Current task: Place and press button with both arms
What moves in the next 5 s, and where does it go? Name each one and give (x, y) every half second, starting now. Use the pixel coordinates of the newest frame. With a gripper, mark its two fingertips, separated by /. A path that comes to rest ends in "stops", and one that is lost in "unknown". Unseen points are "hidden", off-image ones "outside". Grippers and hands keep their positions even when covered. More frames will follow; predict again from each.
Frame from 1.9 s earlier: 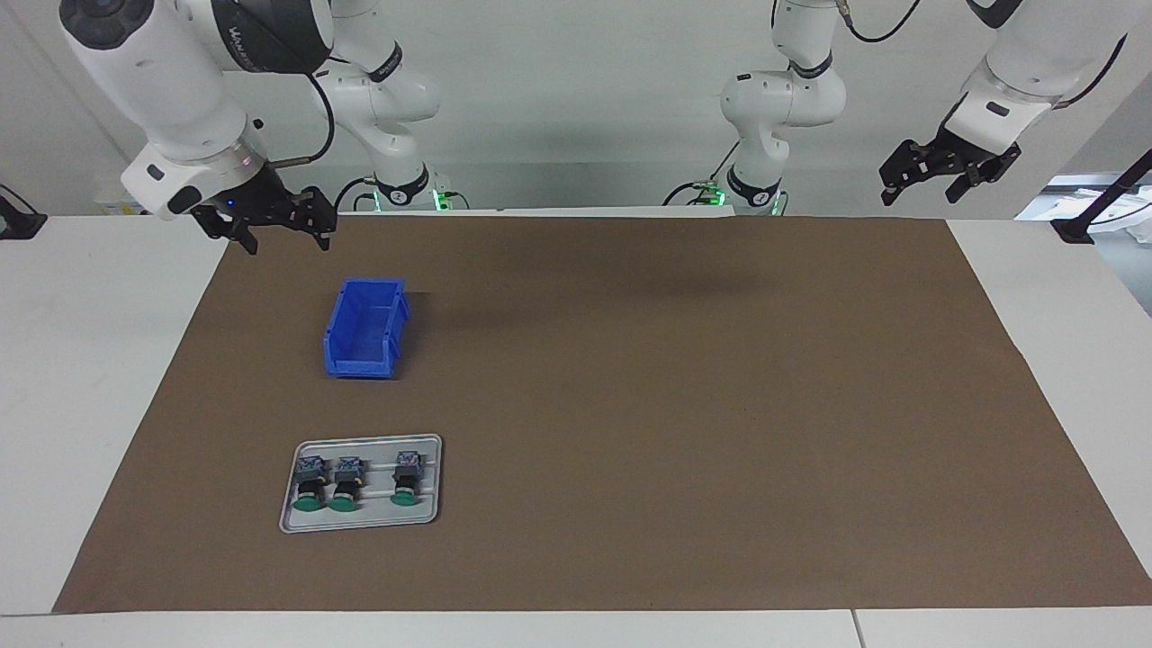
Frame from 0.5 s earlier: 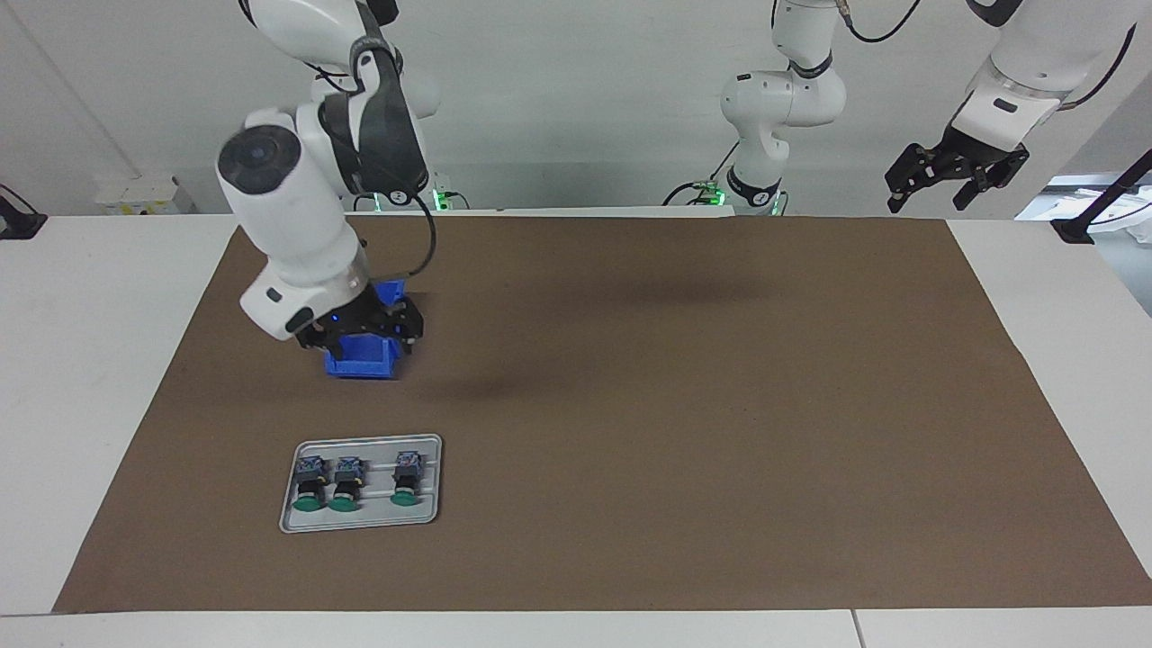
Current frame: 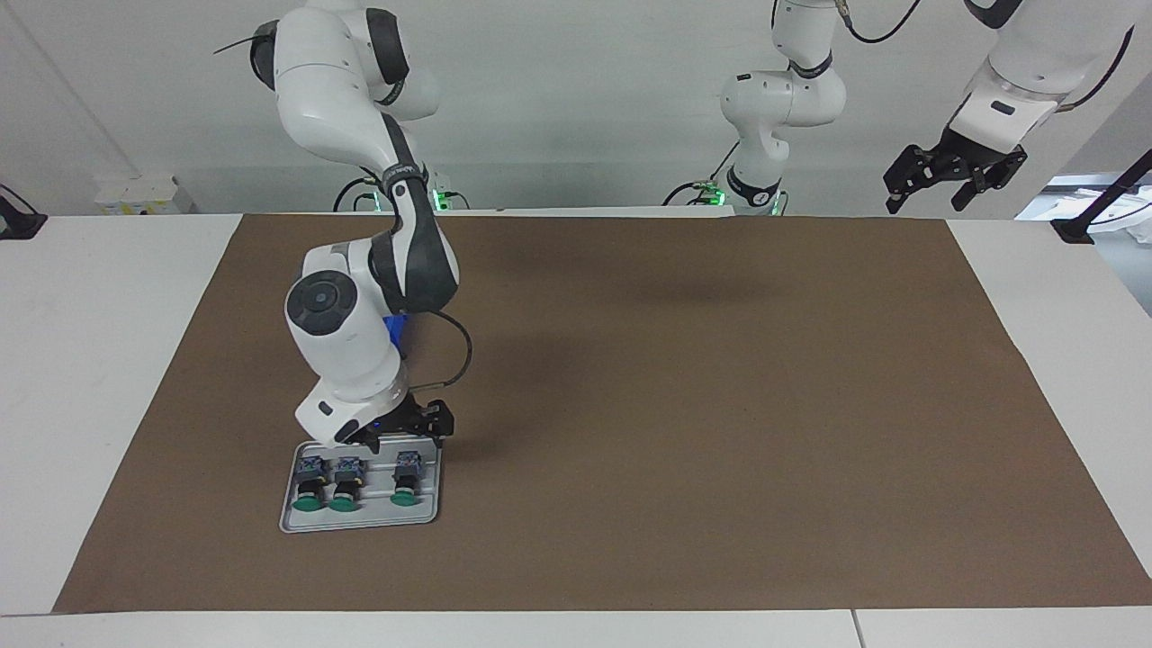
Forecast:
green-capped push button: (407, 479) (407, 479) (407, 479) (407, 477) (411, 446) (515, 367) (572, 360) (607, 363) (598, 373) stops
robot's right gripper: (378, 445)/(436, 441) (381, 478)/(433, 474) (382, 479)/(430, 476) (392, 478)/(420, 476) (399, 442)/(424, 441) (505, 356)/(528, 362) (588, 339)/(605, 353) (607, 356)/(616, 375) (595, 364)/(599, 383) (601, 365)/(603, 384) (604, 347)/(612, 389)

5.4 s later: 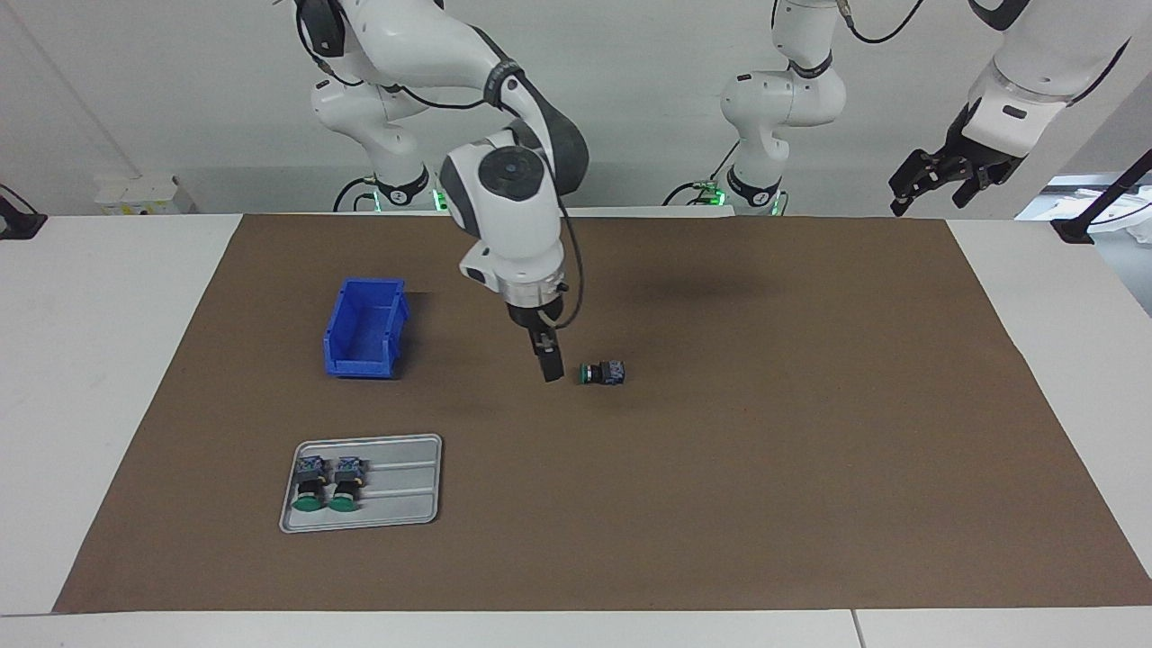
green-capped push button: (601, 373) (601, 373) (601, 373) (601, 373) (601, 373) (601, 373) (601, 373) (601, 374) (602, 377) (627, 385) (640, 375)
robot's left gripper: (900, 210)/(957, 201) (856, 236)/(902, 212) (790, 280)/(822, 242) (709, 339)/(724, 294) (645, 362)/(652, 318) (613, 382)/(615, 339) (604, 395)/(603, 352) (597, 389)/(597, 363) (596, 389)/(596, 370) (628, 398)/(626, 379) (638, 384)/(637, 365)
robot's right gripper: (536, 334)/(549, 379) (411, 275)/(440, 316) (282, 225)/(335, 248) (255, 236)/(317, 243) (238, 249)/(305, 250) (248, 252)/(315, 251) stops

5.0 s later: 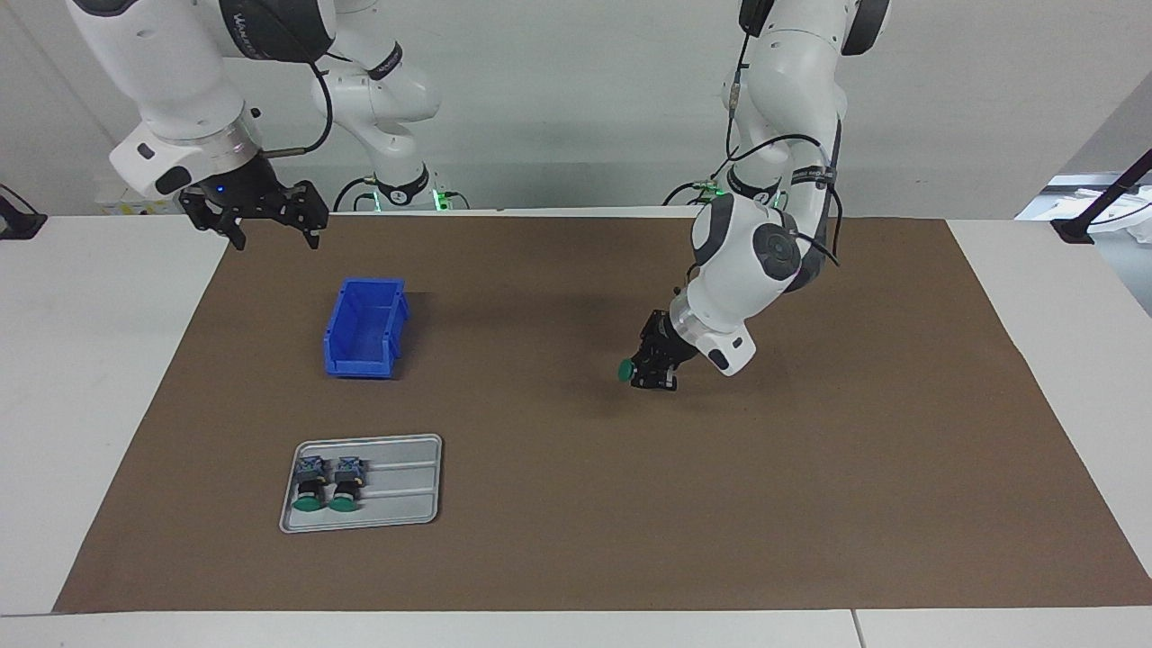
robot's left gripper: (638, 384)/(637, 365) (627, 386)/(626, 367) (617, 383)/(614, 365) (618, 379)/(614, 362) (643, 379)/(639, 363) (645, 378)/(640, 362) (645, 377)/(640, 361) (647, 379)/(640, 359) (651, 382)/(642, 354) (667, 382)/(651, 346) (681, 365)/(672, 330)

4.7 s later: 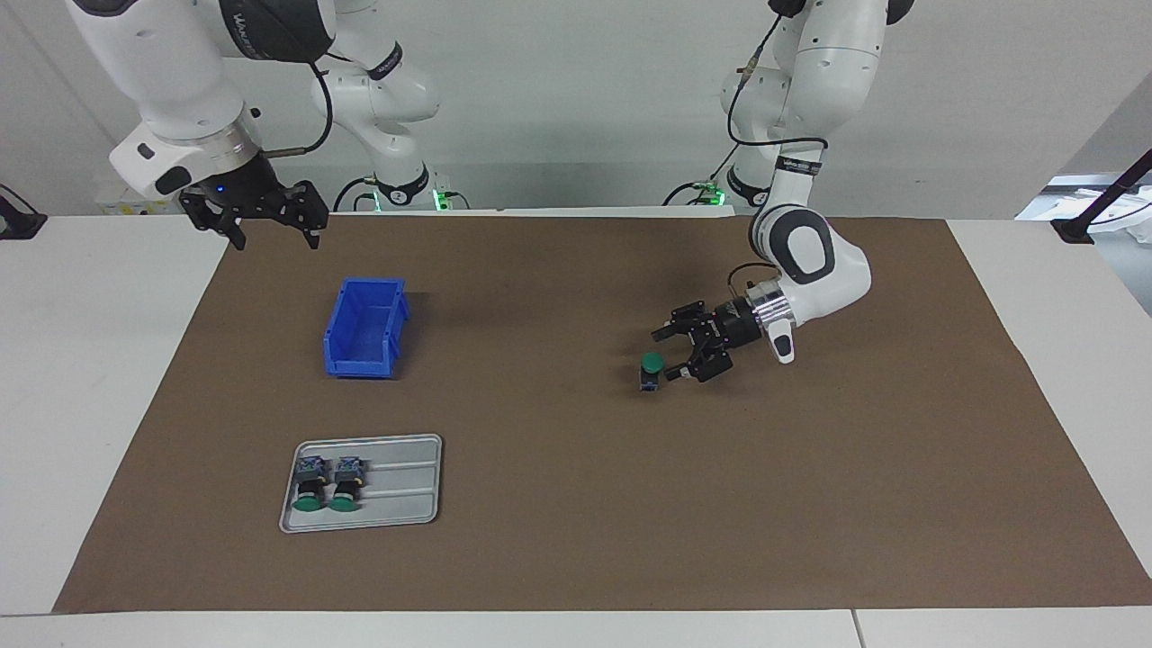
robot's left gripper: (669, 376)/(656, 341) (692, 359)/(686, 326) (706, 351)/(712, 321) (718, 342)/(737, 315) (731, 342)/(764, 320) (729, 337)/(772, 323) (711, 336)/(726, 332) (662, 349)/(669, 347) (659, 359)/(660, 359) (658, 366)/(658, 366) (657, 368)/(658, 368)

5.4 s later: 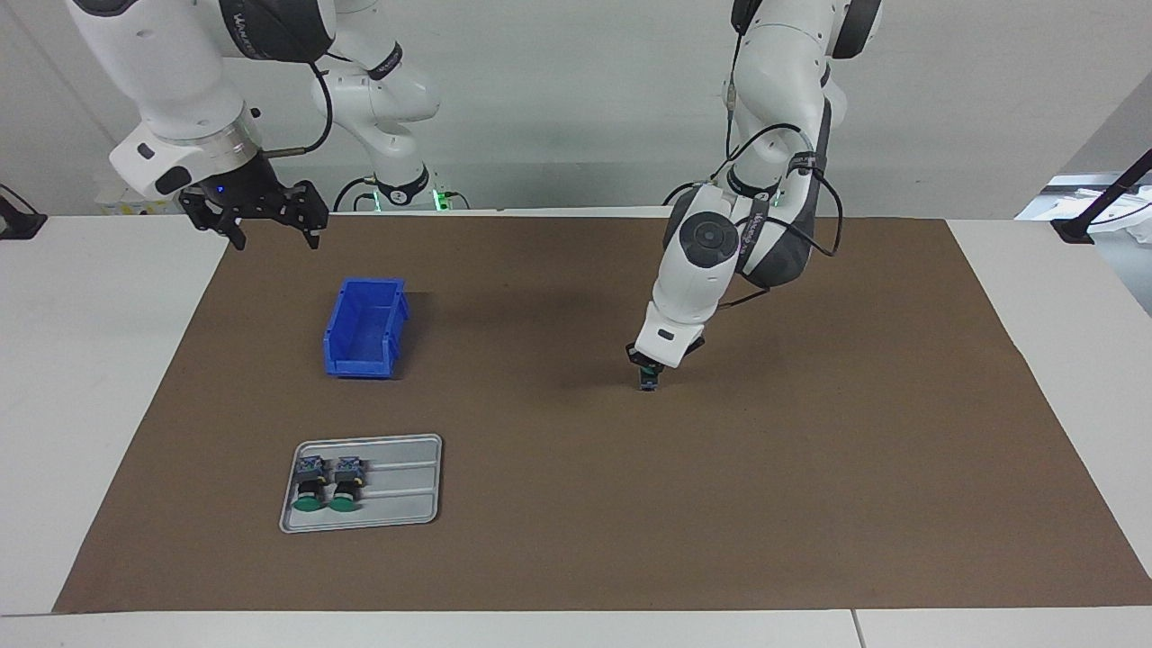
green-capped push button: (650, 371) (650, 371) (650, 371) (650, 371) (650, 371) (650, 371) (650, 371) (650, 371) (650, 370) (650, 368) (617, 367)
robot's left gripper: (657, 368)/(657, 368) (658, 369)/(659, 369) (678, 365)/(684, 363) (706, 358)/(750, 345) (758, 333)/(807, 322) (810, 301)/(862, 292) (847, 273)/(900, 264) (859, 255)/(912, 247) (882, 241)/(936, 231) (911, 240)/(965, 229) (913, 241)/(968, 233)
robot's right gripper: (244, 244)/(312, 244) (244, 244)/(312, 244) (244, 244)/(312, 244) (244, 244)/(312, 244) (248, 244)/(316, 243) (386, 259)/(449, 251) (556, 308)/(614, 305) (615, 344)/(667, 344) (631, 373)/(680, 371) (639, 379)/(664, 378) (626, 377)/(643, 376)

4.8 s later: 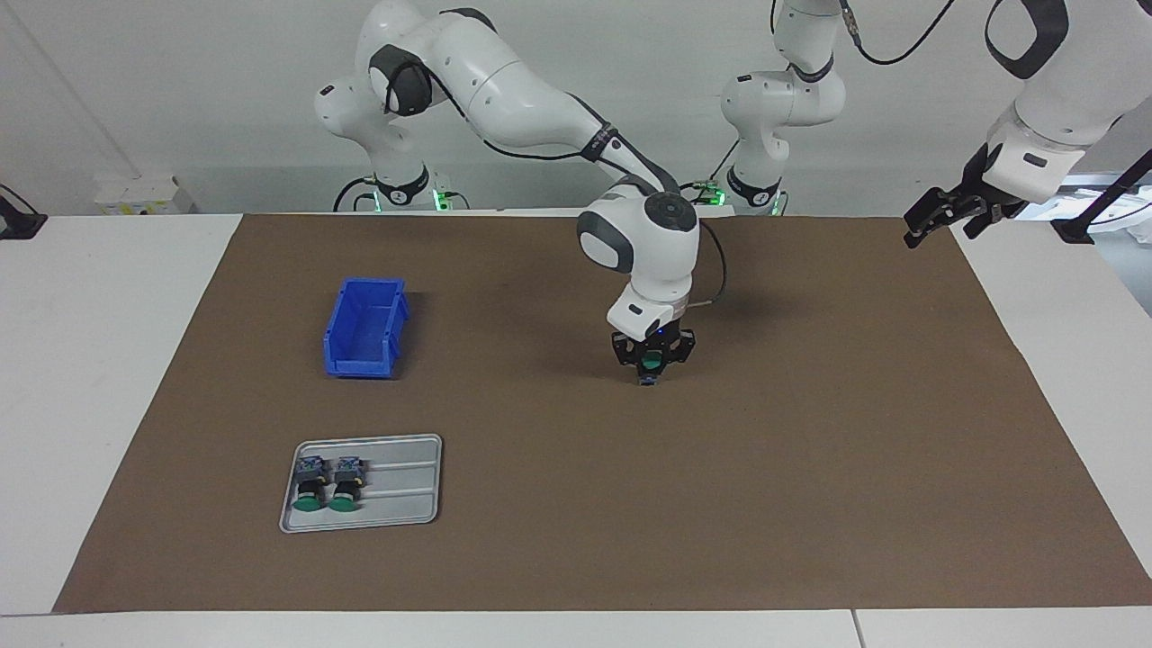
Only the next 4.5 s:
green-capped push button: (650, 367) (561, 366) (416, 317) (394, 319) (380, 326) (367, 332) stops
robot's left gripper: (914, 241)/(968, 232) (908, 240)/(963, 232) (892, 240)/(949, 234) (883, 239)/(941, 234) stops
robot's right gripper: (640, 375)/(657, 375) (554, 376)/(573, 374) (408, 325)/(428, 322) (341, 321)/(360, 318) (355, 341)/(372, 338) (356, 345)/(378, 341) (352, 342)/(379, 337) (332, 308)/(365, 302) (246, 244)/(311, 235) (247, 246)/(313, 237)

